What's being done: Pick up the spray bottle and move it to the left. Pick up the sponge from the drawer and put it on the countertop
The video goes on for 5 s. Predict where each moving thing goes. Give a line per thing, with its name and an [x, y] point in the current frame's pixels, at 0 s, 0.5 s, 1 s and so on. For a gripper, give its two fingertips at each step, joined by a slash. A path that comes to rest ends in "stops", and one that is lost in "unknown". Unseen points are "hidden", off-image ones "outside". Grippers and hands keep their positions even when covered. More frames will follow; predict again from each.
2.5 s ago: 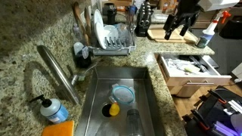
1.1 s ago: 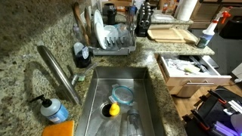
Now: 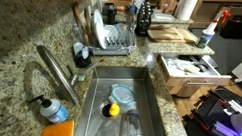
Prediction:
white spray bottle with red trigger: [209, 32] [209, 32] [209, 32] [209, 32] [209, 32] [209, 32] [209, 32] [210, 32] [207, 28] [201, 16] [197, 15]
gripper: outside outside/[228, 5] [237, 4]/[222, 7] [231, 7]/[219, 8] [233, 14]/[221, 17] [230, 15]/[218, 18] [226, 18]/[219, 19] [222, 19]/[220, 19] [219, 17]/[216, 17] outside outside

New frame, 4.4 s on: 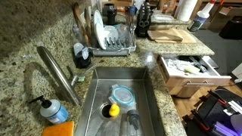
white spray bottle with red trigger: [202, 16] [198, 15] [195, 15] [183, 26] [168, 30] [164, 32] stops
gripper: outside outside outside/[207, 1] [192, 11]/[191, 12] [177, 15]/[176, 16] [171, 17]/[170, 18] [170, 18]/[169, 19] [175, 15]/[170, 18] outside outside outside/[208, 5]

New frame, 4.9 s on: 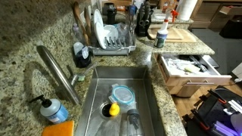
gripper: outside [224, 13]/[210, 22] [222, 16]/[208, 24] [216, 34]/[202, 38] [215, 38]/[202, 41] [209, 43]/[197, 45] [205, 50]/[194, 50] [212, 54]/[199, 54] [218, 56]/[204, 54] [215, 58]/[201, 55] [203, 63]/[191, 60]

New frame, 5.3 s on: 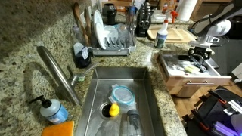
pale yellow sponge: [192, 69] [192, 69] [192, 69] [192, 69] [192, 69] [191, 69] [191, 68] [190, 67] [195, 61] [198, 50] [199, 41]
gripper: [203, 63]/[191, 60] [199, 64]/[188, 60] [200, 66]/[189, 63] [197, 68]/[186, 65] [197, 70]/[186, 67] [196, 70]/[187, 68] [193, 70]/[189, 69] [191, 68]/[190, 68] [197, 61]/[195, 60] [215, 45]/[213, 45] [199, 41]/[198, 41]

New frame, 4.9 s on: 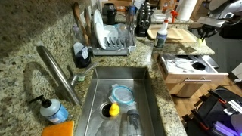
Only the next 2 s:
pale yellow sponge: [201, 41] [187, 41] stops
gripper: [203, 41]/[201, 41] [189, 40]/[188, 39] [185, 42]/[184, 42] [185, 44]/[184, 43] [189, 42]/[184, 38]

